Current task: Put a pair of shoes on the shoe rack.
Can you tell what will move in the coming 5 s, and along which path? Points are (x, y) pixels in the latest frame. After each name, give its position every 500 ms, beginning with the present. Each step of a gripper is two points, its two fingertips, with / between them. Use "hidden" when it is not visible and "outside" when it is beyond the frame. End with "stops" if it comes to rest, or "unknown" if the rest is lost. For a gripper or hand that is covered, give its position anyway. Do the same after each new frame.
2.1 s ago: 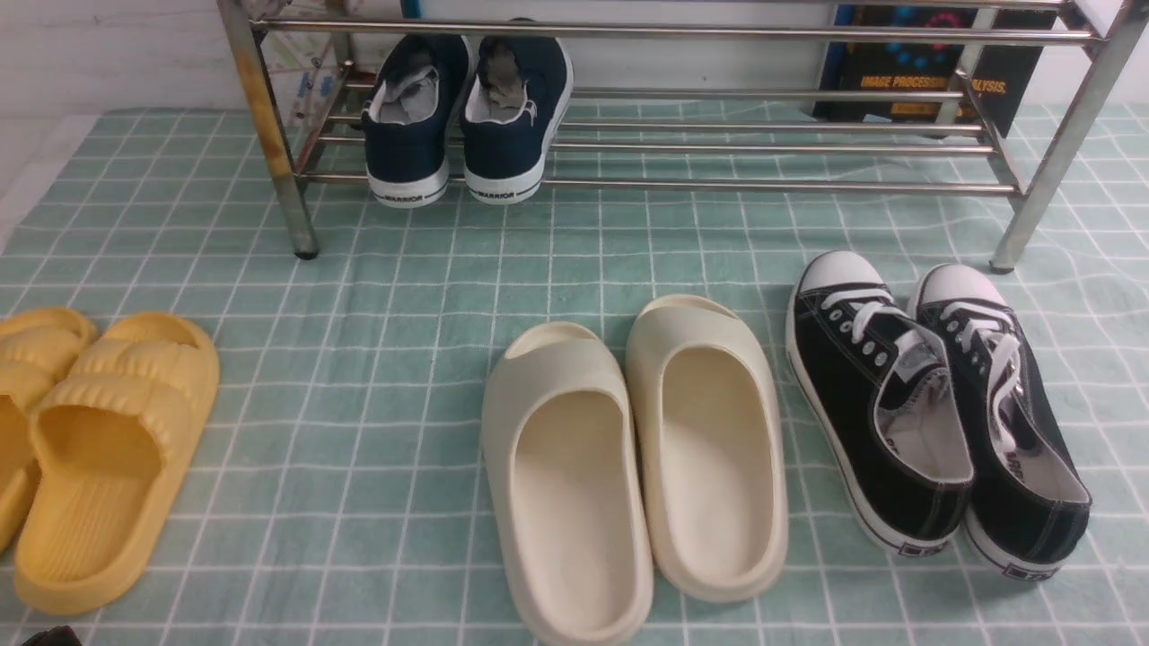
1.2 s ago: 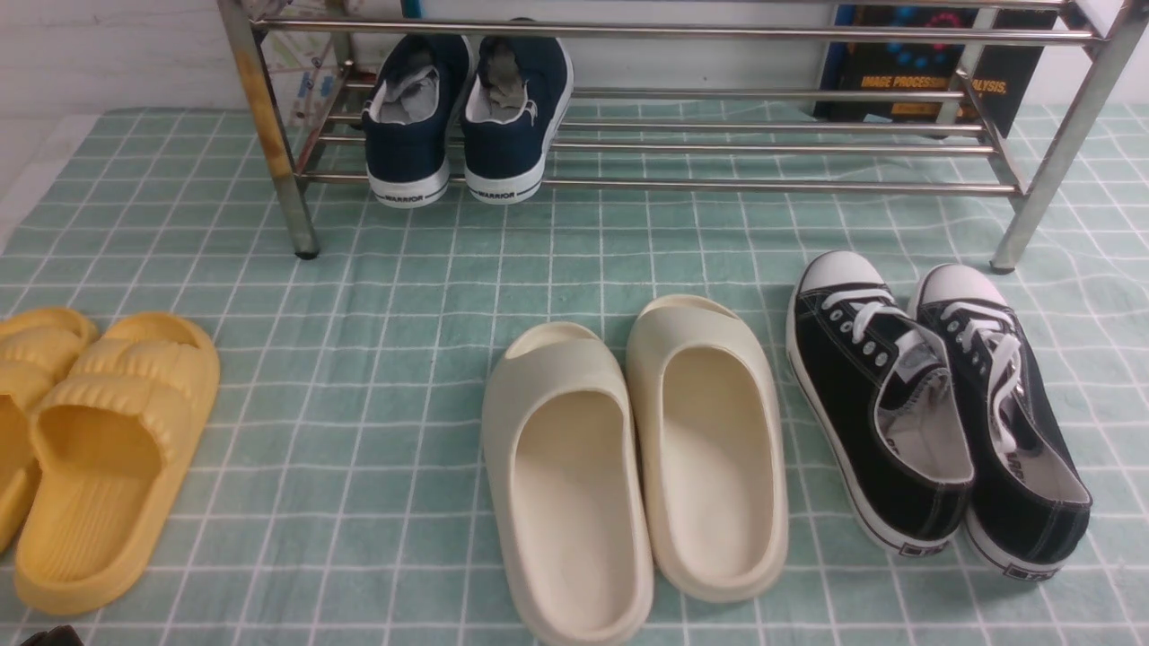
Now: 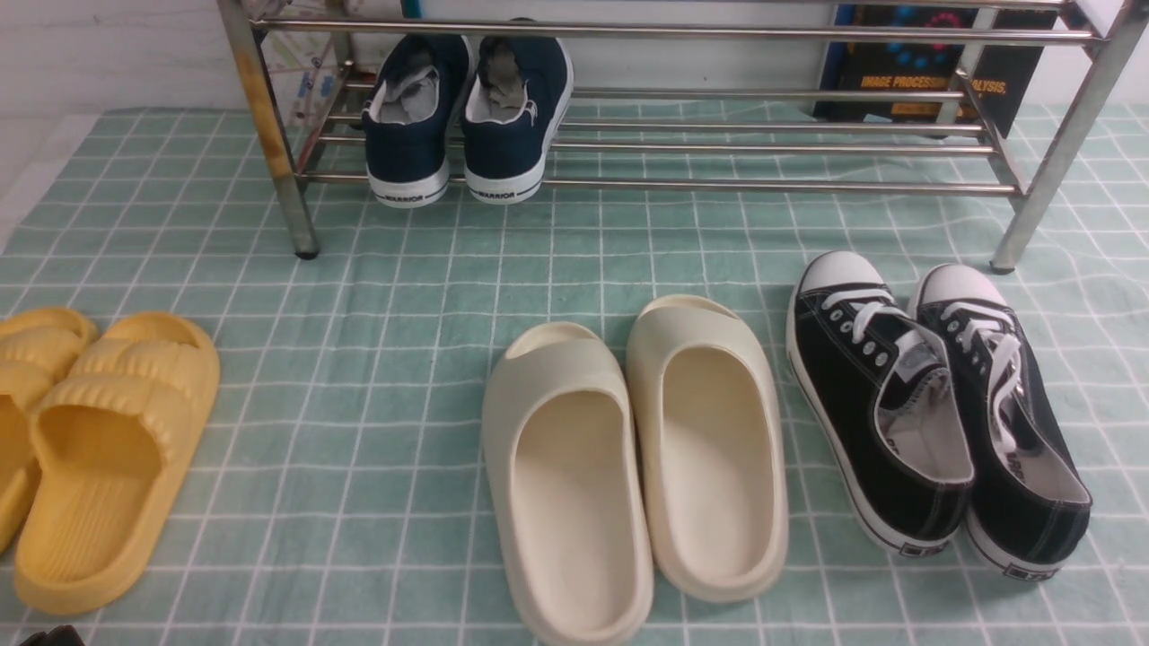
black canvas sneaker: (880, 406) (880, 406) (880, 406) (881, 389) (879, 324) (851, 192) (808, 151) (797, 135) (786, 118) (780, 134) (777, 140)
robot's right gripper: outside outside (913, 462)/(968, 429) (851, 514)/(894, 491) (883, 410)/(887, 408) (841, 275)/(844, 273) (781, 222)/(783, 221) (759, 182)/(762, 181) (753, 161)/(766, 156) (752, 164)/(783, 150) (817, 113)/(842, 102)

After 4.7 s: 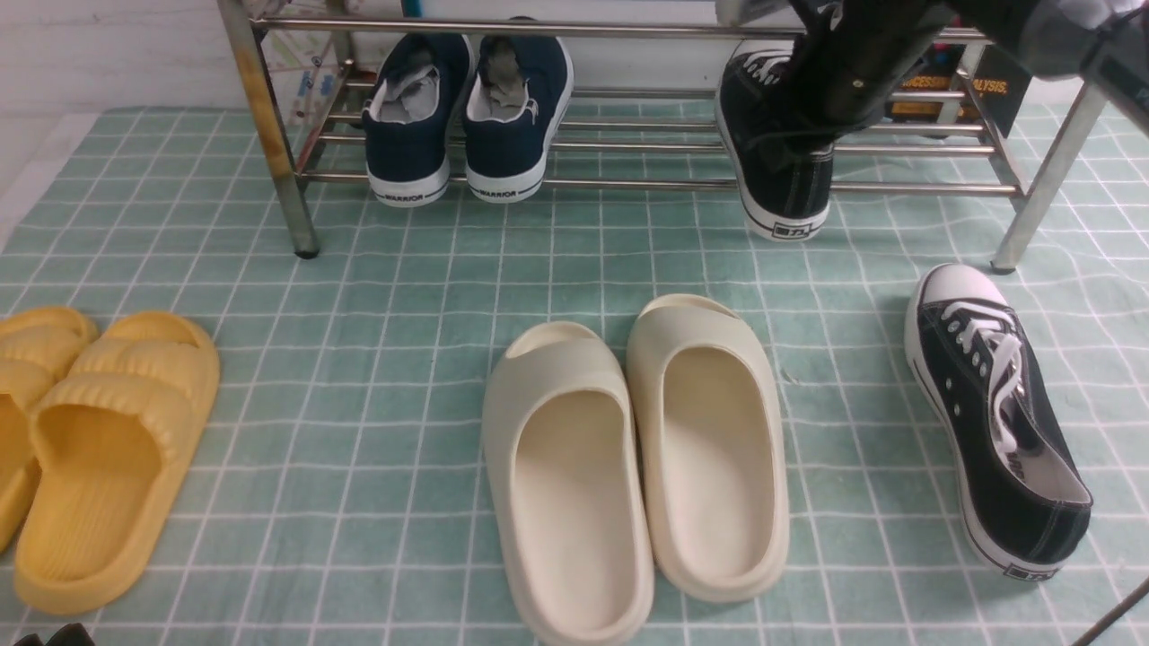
black canvas sneaker: (998, 424) (998, 424) (998, 424) (998, 424) (998, 424) (998, 424) (990, 404) (970, 307) (949, 209) (930, 146) (911, 134)
robot's right gripper: (770, 162)/(803, 148) (814, 171)/(818, 169) (801, 241)/(801, 241) (796, 237)/(833, 225) (929, 287)/(999, 263) (960, 496)/(1032, 478) (997, 493)/(1000, 492) (1014, 333)/(1017, 332) (967, 240)/(970, 239) (917, 181)/(920, 180) (894, 172)/(896, 171)

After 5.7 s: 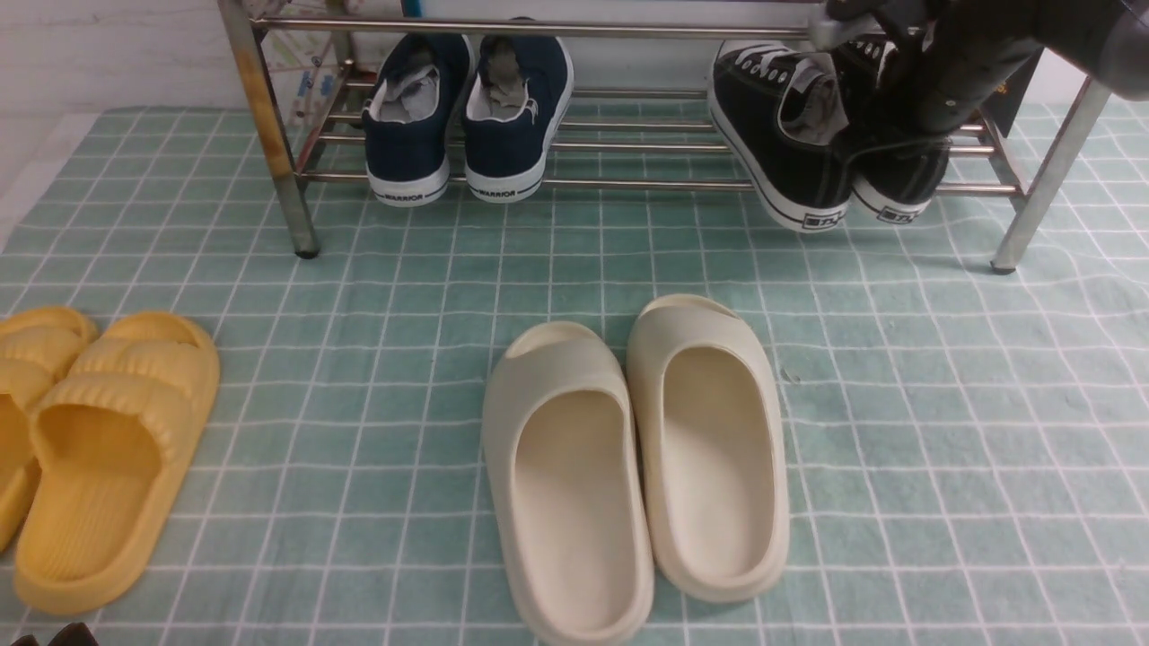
robot's right gripper: (872, 154)/(882, 148) (922, 115)/(977, 87) (1028, 89)/(1056, 78) outside outside outside outside outside outside stops

